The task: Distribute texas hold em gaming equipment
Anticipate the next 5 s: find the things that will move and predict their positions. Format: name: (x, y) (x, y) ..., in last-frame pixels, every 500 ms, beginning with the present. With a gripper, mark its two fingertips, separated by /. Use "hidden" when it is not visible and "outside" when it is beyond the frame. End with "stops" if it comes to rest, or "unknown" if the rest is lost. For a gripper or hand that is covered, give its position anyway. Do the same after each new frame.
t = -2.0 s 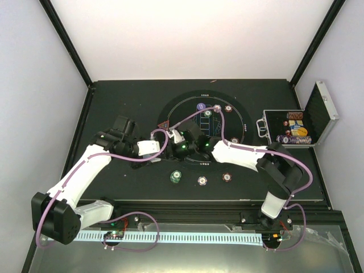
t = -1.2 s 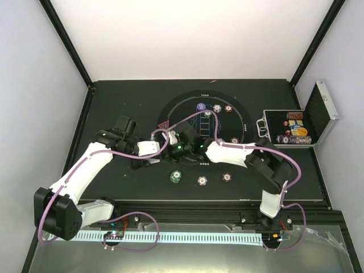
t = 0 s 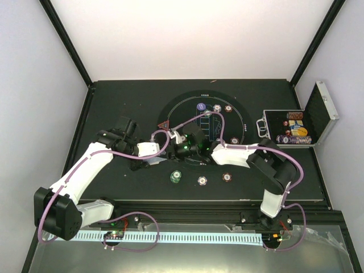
blue-backed playing card: (156, 158) (162, 154) (168, 144) (168, 130) (158, 123) stops
blue-backed playing card: hidden hidden (155, 155) (154, 155) (153, 155) (153, 155) (153, 155) (153, 156) (154, 155) (159, 152) (179, 131)
robot's right gripper: (155, 154)/(160, 156) (162, 151)/(164, 152) (173, 145)/(173, 145) (168, 122)/(169, 123) (164, 121)/(166, 122) (173, 121)/(183, 125) (160, 153)/(169, 156) (154, 155)/(159, 157) (156, 153)/(157, 153) (161, 152)/(161, 152) (185, 131)/(185, 131)

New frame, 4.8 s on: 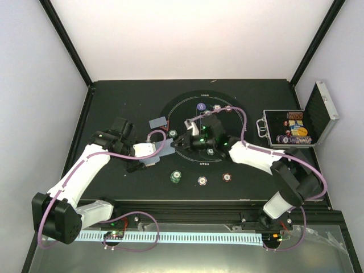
blue-backed playing card: (165, 148) (195, 112) (203, 99) (203, 100) stops
blue-backed playing card: (150, 158) (150, 157) (150, 157) (150, 157) (150, 157) (150, 157) (150, 158) (150, 158) (153, 157) (160, 155) (176, 151)
robot's right gripper: (171, 145)/(171, 145) (202, 110)/(202, 110) (209, 96)/(209, 96) (206, 93)/(212, 98) (208, 99)/(218, 106) (173, 149)/(182, 153) (155, 154)/(163, 158) (147, 156)/(154, 160) (153, 154)/(158, 157) (159, 152)/(160, 153) (175, 151)/(175, 151)

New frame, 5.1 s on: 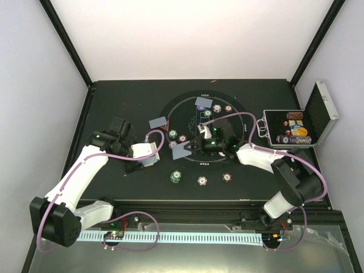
blue-backed playing card: (181, 150) (210, 144) (218, 144) (218, 147) hidden hidden (218, 147) (218, 147) hidden (218, 147) (218, 147)
blue-backed playing card: (148, 158) (148, 158) (148, 158) (148, 158) (148, 158) (148, 158) (148, 159) (155, 157) (162, 154) (175, 139) (163, 119)
robot's right gripper: (184, 147)/(185, 148) (214, 142)/(214, 142) (222, 142)/(224, 144) (229, 140)/(235, 144) (177, 144)/(187, 147) (150, 156)/(159, 159) (144, 157)/(151, 161) (154, 156)/(157, 157) (162, 154)/(162, 154) (176, 140)/(176, 140) (162, 117)/(163, 117)

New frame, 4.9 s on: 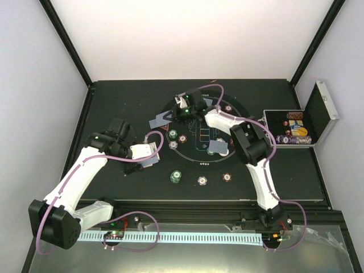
blue-backed playing card: (164, 118) (158, 122) stops
blue-backed playing card: (149, 158) (149, 158) (149, 158) (149, 158) (149, 158) (153, 156) (157, 155) (175, 140) (198, 111) (204, 103) (203, 103)
robot's right gripper: (164, 118)/(164, 118) (163, 119)/(166, 121) (174, 122)/(179, 125) (163, 145)/(171, 148) (148, 157)/(156, 160) (150, 157)/(155, 159) (157, 154)/(158, 155) (172, 151)/(172, 151) (203, 104)/(204, 104) (207, 101)/(208, 101) (207, 97)/(212, 101)

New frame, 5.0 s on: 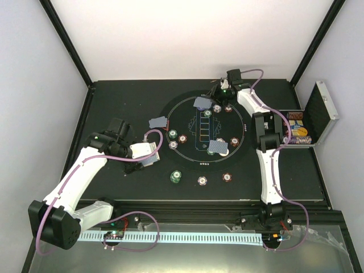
blue-backed playing card: (148, 158) (147, 158) (147, 158) (147, 158) (148, 158) (156, 156) (159, 154) (201, 141) (208, 147) (214, 152) (219, 157)
robot's right gripper: (207, 96)/(212, 100) (212, 103)/(221, 109) (168, 150)/(178, 154) (150, 157)/(159, 160) (146, 157)/(153, 161) (159, 156)/(161, 157) (164, 152)/(164, 152) (209, 140)/(209, 140) (226, 153)/(226, 153) (228, 148)/(235, 153) (169, 152)/(179, 155)

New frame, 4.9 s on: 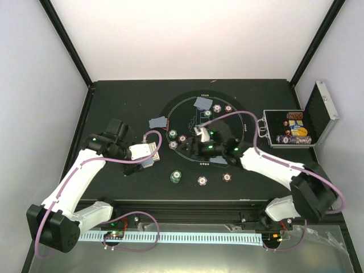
blue-backed playing card: (146, 159) (146, 159) (146, 160) (152, 158) (160, 154) (178, 124) (192, 112) hidden hidden (190, 129) (190, 129)
robot's right gripper: (177, 149)/(187, 153) (150, 159)/(158, 163) (142, 160)/(149, 164) (153, 156)/(156, 159) (162, 155)/(162, 155) (184, 124)/(184, 124) (191, 112)/(191, 112) (188, 120)/(188, 120) (190, 138)/(193, 129) (193, 116)/(210, 104) (179, 136)/(194, 135)

